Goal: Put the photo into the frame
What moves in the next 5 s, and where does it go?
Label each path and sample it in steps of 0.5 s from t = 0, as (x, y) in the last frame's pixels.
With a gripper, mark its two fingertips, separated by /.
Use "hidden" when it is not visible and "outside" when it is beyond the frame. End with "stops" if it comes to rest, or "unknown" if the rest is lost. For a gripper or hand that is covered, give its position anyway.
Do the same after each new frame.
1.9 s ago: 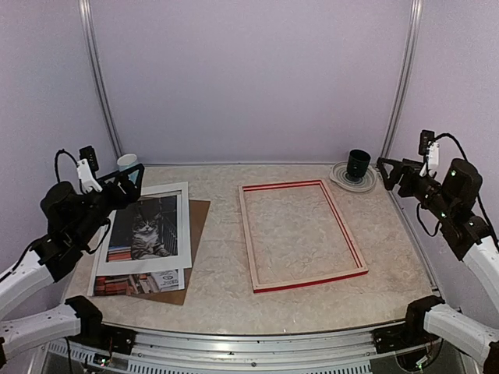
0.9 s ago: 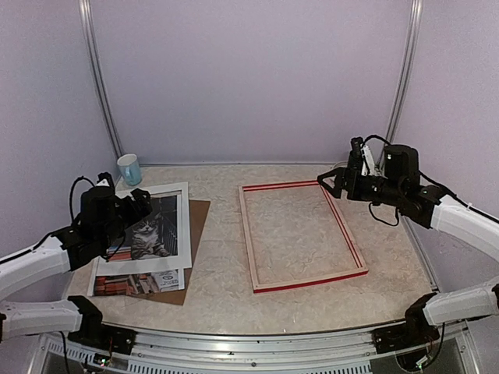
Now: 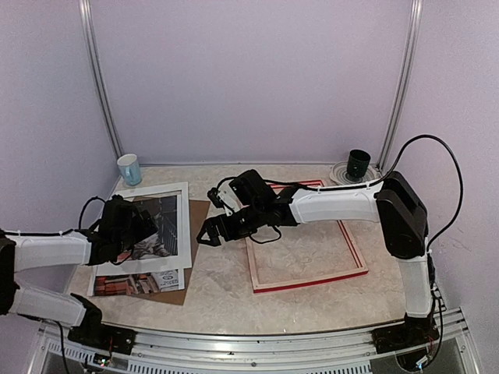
robot's left gripper: (129, 233)/(153, 219) (134, 238)/(157, 225) (139, 246)/(160, 234) (141, 245)/(162, 233) (143, 243)/(163, 232) (143, 242)/(164, 231) (146, 241)/(166, 232) stops
robot's right gripper: (199, 240)/(222, 234) (194, 247)/(216, 243) (196, 248)/(217, 248) (194, 247)/(213, 251) (193, 247)/(211, 254) (193, 246)/(210, 256) (190, 238)/(208, 249) (188, 233)/(202, 247) (190, 238)/(200, 250) (193, 244)/(196, 248) (195, 246)/(195, 246)

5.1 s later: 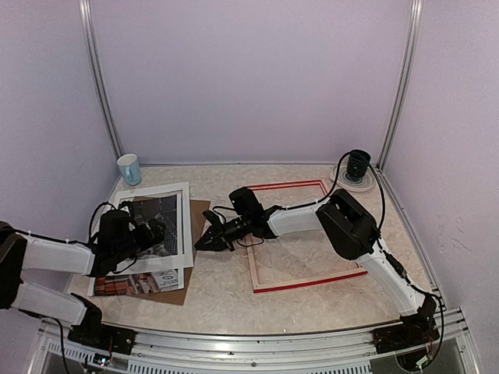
clear plastic sheet: (152, 228) (162, 226) (191, 226) (218, 228) (243, 229) (267, 230) (273, 231) (282, 229) (289, 229) (292, 229) (295, 229)
robot's right gripper: (197, 248)/(197, 248) (204, 242)/(204, 242) (235, 237)/(235, 237) (269, 237)/(270, 237) (298, 239)/(298, 240) (311, 238)/(312, 238) (317, 238)/(317, 238) (326, 232)/(326, 232) (334, 233)/(334, 233) (336, 233)/(336, 233) (338, 228)/(338, 228)

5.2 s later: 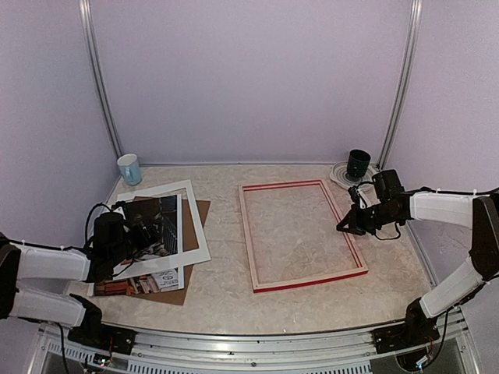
clear plastic sheet: (296, 229) (297, 229) (297, 229) (296, 229) (294, 228) (291, 225) (289, 223) stops
robot's right gripper: (338, 228)/(338, 228) (339, 228)/(339, 228) (339, 226)/(339, 226) (338, 227)/(339, 227) (336, 226)/(337, 226) (332, 216)/(332, 216) (326, 214)/(332, 219) (322, 214)/(330, 223) (321, 220)/(331, 231) (319, 225)/(329, 236) (315, 216)/(323, 227)

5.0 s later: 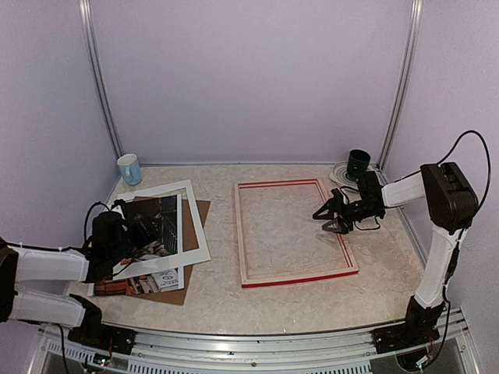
clear plastic sheet: (288, 224) (288, 224) (288, 224) (289, 223) (289, 220) (288, 214) (286, 211) (281, 212) (277, 215) (282, 218) (287, 221)
robot's right gripper: (314, 217)/(323, 227) (319, 214)/(323, 220) (320, 219)/(321, 220) (321, 219)/(321, 219) (322, 213)/(322, 213) (321, 204)/(321, 204) (313, 188)/(313, 188) (307, 195)/(307, 195) (310, 207)/(310, 207) (315, 210)/(315, 210) (319, 216)/(319, 216)

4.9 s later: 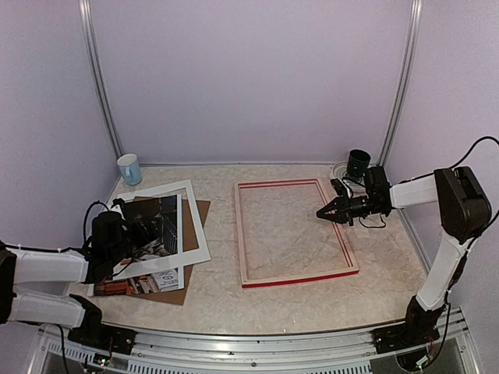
clear plastic sheet: (286, 221) (288, 224) (288, 223) (289, 223) (289, 222) (288, 222) (288, 221) (286, 218) (282, 211) (277, 206) (275, 203)
robot's right gripper: (318, 214)/(318, 214) (320, 220)/(320, 220) (320, 218)/(320, 218) (321, 219)/(321, 219) (321, 218)/(321, 218) (319, 217)/(320, 218) (319, 218)/(319, 218) (317, 211)/(317, 211) (311, 191)/(311, 191) (301, 183)/(301, 183) (293, 185)/(293, 185)

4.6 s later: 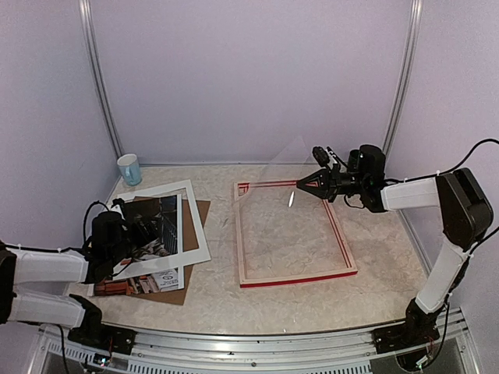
clear plastic sheet: (276, 206) (275, 202) (276, 202) (278, 210) (281, 218) (283, 222) (285, 222) (286, 223) stops
robot's right gripper: (297, 185)/(297, 185) (294, 180)/(294, 180) (292, 208)/(292, 208) (302, 214)/(302, 214) (310, 221)/(310, 221) (313, 222)/(313, 222) (314, 222)/(314, 222) (316, 223)/(316, 223) stops

